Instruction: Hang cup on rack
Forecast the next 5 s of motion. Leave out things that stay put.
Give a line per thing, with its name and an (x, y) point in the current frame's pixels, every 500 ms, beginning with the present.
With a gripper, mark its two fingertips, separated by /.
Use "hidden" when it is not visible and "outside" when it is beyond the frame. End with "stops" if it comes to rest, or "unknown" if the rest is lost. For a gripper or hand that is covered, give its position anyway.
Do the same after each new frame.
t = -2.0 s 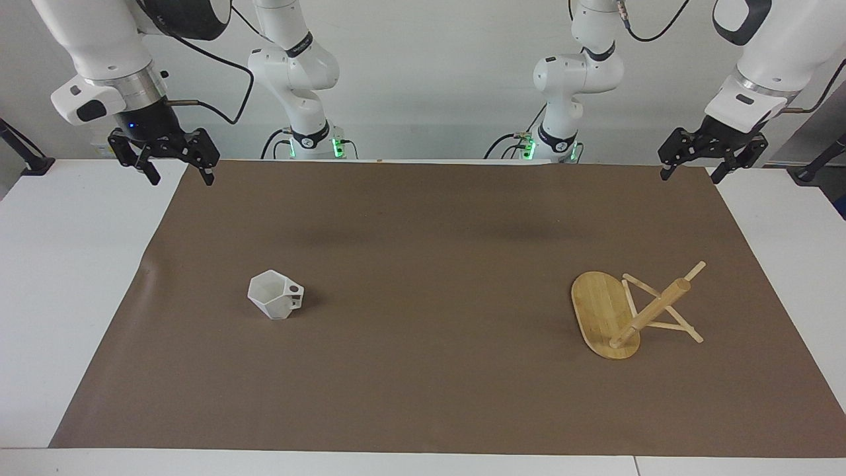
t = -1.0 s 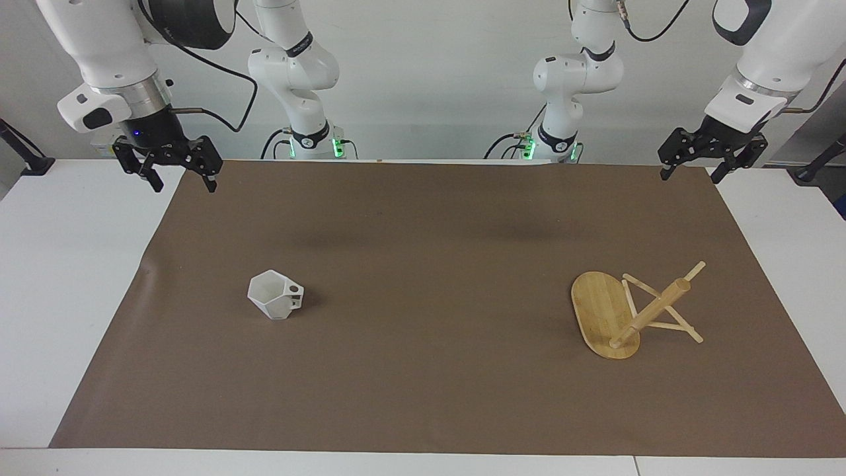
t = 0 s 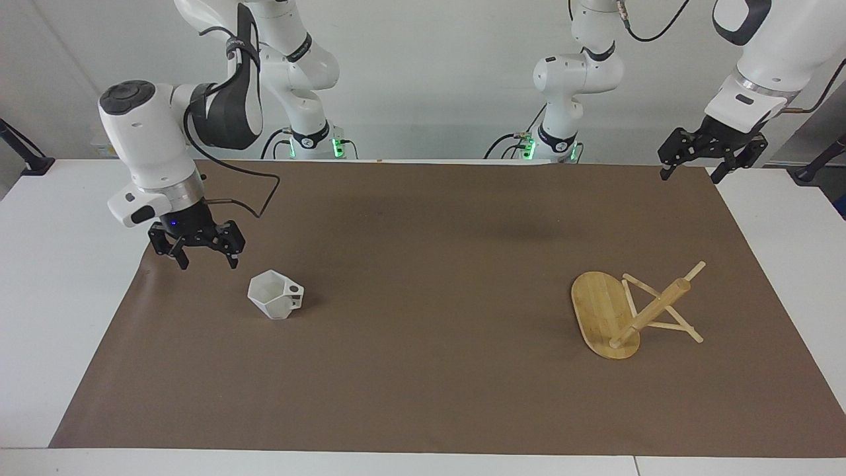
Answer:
white faceted cup: (275, 295) (275, 295) (275, 295) (275, 295) (269, 298) (268, 298) (274, 265) (294, 216) (363, 173) (443, 161) (509, 161)
robot's left gripper: (665, 178)/(713, 181) (665, 178)/(713, 181) (665, 178)/(713, 181) (665, 178)/(713, 181) (665, 178)/(713, 181) (665, 178)/(713, 181) (665, 178)/(713, 181) (665, 178)/(713, 181) (664, 177)/(712, 180) (654, 174)/(703, 184) (616, 167)/(655, 192)
robot's right gripper: (187, 266)/(233, 265) (210, 283)/(252, 282) (221, 291)/(261, 290) (226, 298)/(264, 298) (239, 301)/(254, 301) (245, 301)/(247, 301) (248, 274)/(251, 274) (263, 218)/(266, 218) (339, 180)/(342, 179) (416, 170)/(418, 169) (487, 176)/(490, 174)

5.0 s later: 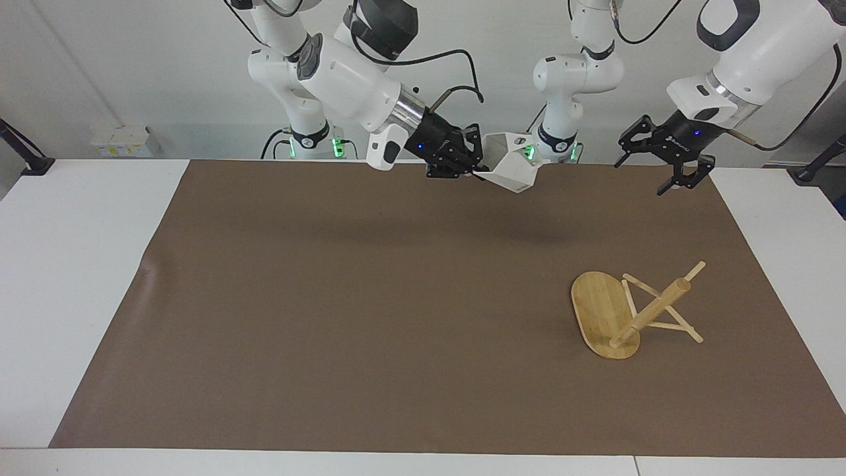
white faceted cup: (508, 161) (524, 160) (528, 157) (531, 157) (533, 157) (537, 156) (537, 156) (537, 154) (537, 153) (535, 152) (535, 161)
robot's left gripper: (618, 167)/(657, 192) (599, 163)/(625, 197) (561, 162)/(579, 198) (534, 154)/(548, 191) (532, 154)/(545, 191) (530, 156)/(545, 193) (528, 150)/(542, 188) (530, 156)/(541, 183) (530, 156)/(541, 183) (529, 153)/(538, 181) (535, 159)/(545, 186)
robot's right gripper: (485, 176)/(487, 174) (498, 175)/(500, 173) (503, 172)/(505, 171) (504, 171)/(506, 170) (507, 171)/(509, 170) (511, 169)/(513, 168) (511, 170)/(513, 168) (512, 169)/(514, 167) (512, 169)/(514, 167) (506, 173)/(520, 163) (492, 177)/(525, 153)

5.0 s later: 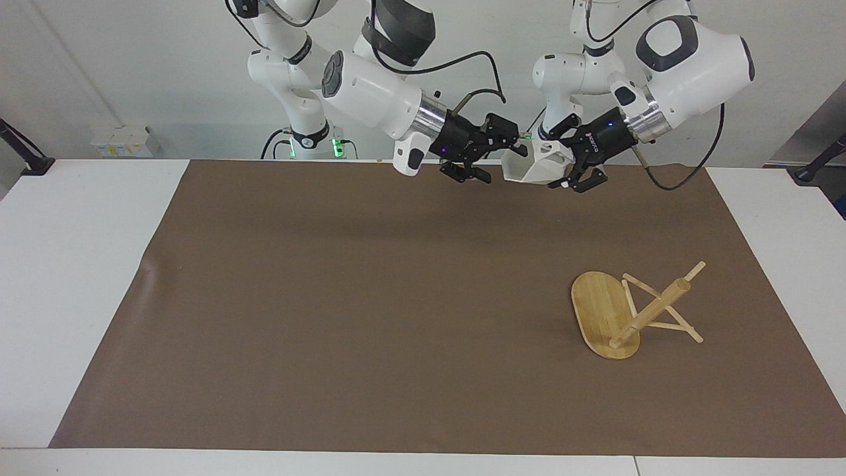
white faceted cup: (535, 161) (553, 193) (563, 222) (570, 234) (579, 250) (593, 265) (607, 277) (605, 279) (605, 281) (610, 286) (617, 292)
robot's left gripper: (536, 160)/(547, 187) (555, 185)/(574, 209) (557, 208)/(583, 226) (561, 221)/(590, 236) (563, 235)/(593, 248) (573, 252)/(604, 262) (578, 262)/(609, 269) (571, 263)/(601, 270) (571, 265)/(601, 272) (580, 272)/(610, 278) (584, 277)/(611, 282)
robot's right gripper: (491, 178)/(525, 153) (471, 199)/(505, 167) (416, 220)/(454, 191) (325, 251)/(369, 227) (247, 246)/(295, 228) (184, 226)/(235, 219) (196, 207)/(243, 206) (199, 201)/(246, 200) (177, 185)/(224, 186) (164, 184)/(211, 186) (165, 184)/(212, 186)

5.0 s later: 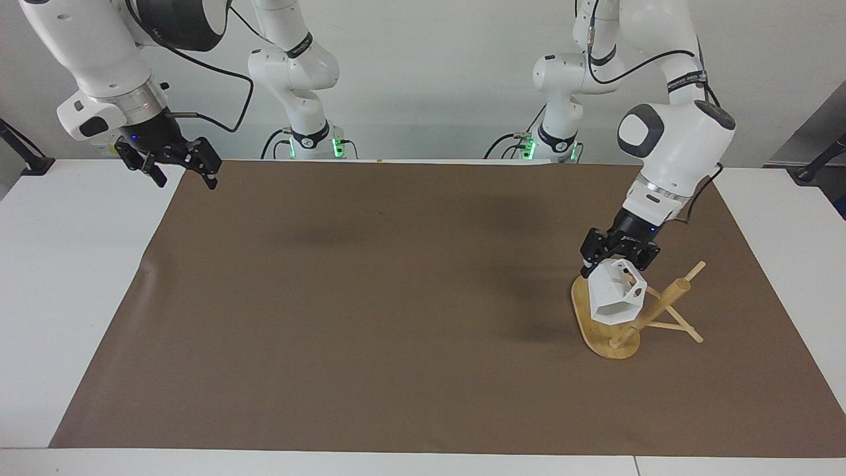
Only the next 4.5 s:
white faceted cup: (617, 292) (623, 292) (626, 293) (626, 303) stops
robot's left gripper: (584, 277)/(611, 282) (587, 279)/(611, 282) (590, 281)/(611, 282) (588, 280)/(612, 280) (588, 277)/(617, 278) (595, 252)/(635, 255) (593, 215)/(637, 221) (614, 185)/(662, 191) (623, 176)/(672, 182) (623, 170)/(671, 173)

